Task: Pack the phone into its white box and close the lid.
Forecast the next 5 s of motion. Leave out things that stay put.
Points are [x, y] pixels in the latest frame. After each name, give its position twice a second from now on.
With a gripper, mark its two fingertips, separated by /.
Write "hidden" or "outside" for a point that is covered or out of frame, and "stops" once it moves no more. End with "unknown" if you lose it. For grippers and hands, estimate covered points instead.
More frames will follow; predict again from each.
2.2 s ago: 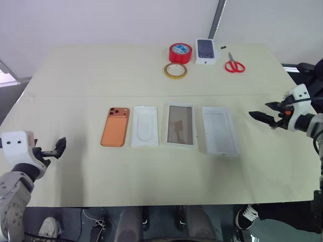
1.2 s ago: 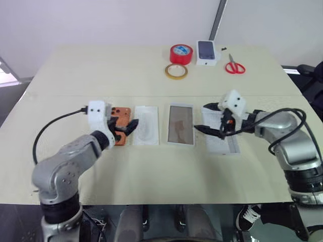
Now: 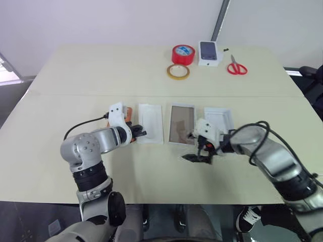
white insert tray: [150, 124] [142, 113] [151, 111] [166, 123] [169, 130] stops
white box base with brown interior: [182, 125] [179, 127] [172, 130] [172, 131] [171, 131] stops
left gripper: [146, 133]/[143, 129] [137, 122]/[135, 118] [144, 122]/[143, 117] [160, 128]/[158, 127] [154, 122]/[143, 124] [143, 127]/[127, 123] [135, 142]/[121, 131] [133, 139]/[117, 131] [116, 128]/[108, 128] [121, 129]/[111, 132] [130, 128]/[117, 134]
right gripper: [182, 157]/[188, 136] [175, 149]/[177, 144] [175, 146]/[180, 136] [188, 134]/[195, 114] [185, 121]/[188, 113] [177, 116]/[178, 114] [170, 119]/[171, 117] [172, 116]/[174, 114] [149, 122]/[151, 120] [130, 132]/[131, 129] [130, 133]/[131, 131]

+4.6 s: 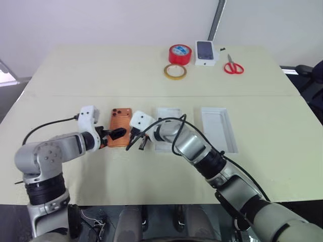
orange phone: [120, 128] [122, 126] [124, 125] [125, 123] [131, 121] [157, 122] [170, 124] [175, 127] [173, 128] [171, 128] [180, 131]
white box base with brown interior: [169, 131] [169, 131] [169, 131] [169, 131] [169, 131] [170, 130] [171, 130] [173, 130] [172, 130] [171, 130] [180, 132]
white box lid with phone picture: [218, 130] [218, 130] [218, 130] [218, 130] [218, 130] [219, 131] [221, 131] [223, 132] [223, 132] [223, 132] [226, 133]
left gripper: [126, 130]/[113, 134] [131, 128]/[117, 135] [131, 126]/[120, 134] [124, 124]/[119, 129] [127, 122]/[125, 125] [153, 123]/[151, 126] [166, 124]/[164, 128] [173, 126]/[166, 132] [164, 127]/[160, 131] [155, 128]/[153, 130] [165, 130]/[163, 132]
right gripper: [130, 133]/[131, 131] [131, 133]/[132, 131] [131, 134]/[132, 131] [132, 135]/[133, 132] [140, 133]/[141, 131] [177, 125]/[178, 123] [194, 122]/[195, 120] [197, 123]/[198, 121] [193, 125]/[194, 123] [188, 128]/[190, 126] [194, 132]/[195, 130]

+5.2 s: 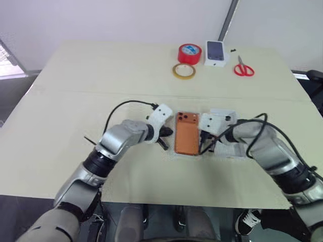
orange phone: [187, 133] [215, 144] [214, 143] [211, 142] [208, 142] [208, 142] [206, 141] stops
white box base with brown interior: [187, 134] [216, 144] [214, 144] [211, 143] [208, 142] stops
white box lid with phone picture: [228, 134] [244, 135] [245, 135] [245, 134] [245, 133] [245, 133] [242, 132] [190, 96] [180, 114] [186, 124] [191, 133]
left gripper: [173, 132]/[172, 134] [199, 147]/[198, 149] [196, 143]/[194, 144] [189, 138]/[188, 140] [183, 134]/[181, 135] [168, 142]/[167, 144] [168, 144]/[167, 145] [149, 125]/[148, 127] [155, 121]/[154, 123] [163, 120]/[162, 122] [172, 119]/[171, 122]
right gripper: [199, 135]/[200, 133] [224, 139]/[225, 137] [227, 140]/[229, 136] [229, 141]/[233, 134] [231, 142]/[237, 133] [225, 136]/[229, 138] [226, 135]/[229, 137] [183, 97]/[186, 99] [181, 112]/[184, 112] [198, 118]/[200, 117] [216, 125]/[217, 123]

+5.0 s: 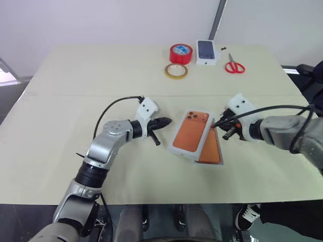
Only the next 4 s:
white box lid with phone picture: [191, 133] [198, 134] [205, 136] [210, 139] [212, 139] [210, 139] [209, 140] stops
left gripper: [172, 119]/[171, 122] [177, 127]/[176, 129] [189, 137]/[188, 138] [193, 140]/[192, 142] [194, 140]/[193, 142] [193, 140]/[192, 141] [194, 138]/[193, 139] [197, 134]/[196, 135] [200, 130]/[199, 131]
right gripper: [216, 125]/[217, 123] [215, 128]/[216, 126] [217, 131]/[219, 129] [223, 136]/[224, 134] [223, 137]/[224, 135] [222, 137]/[223, 135] [222, 140]/[223, 138] [222, 147]/[223, 145] [223, 154]/[224, 152]

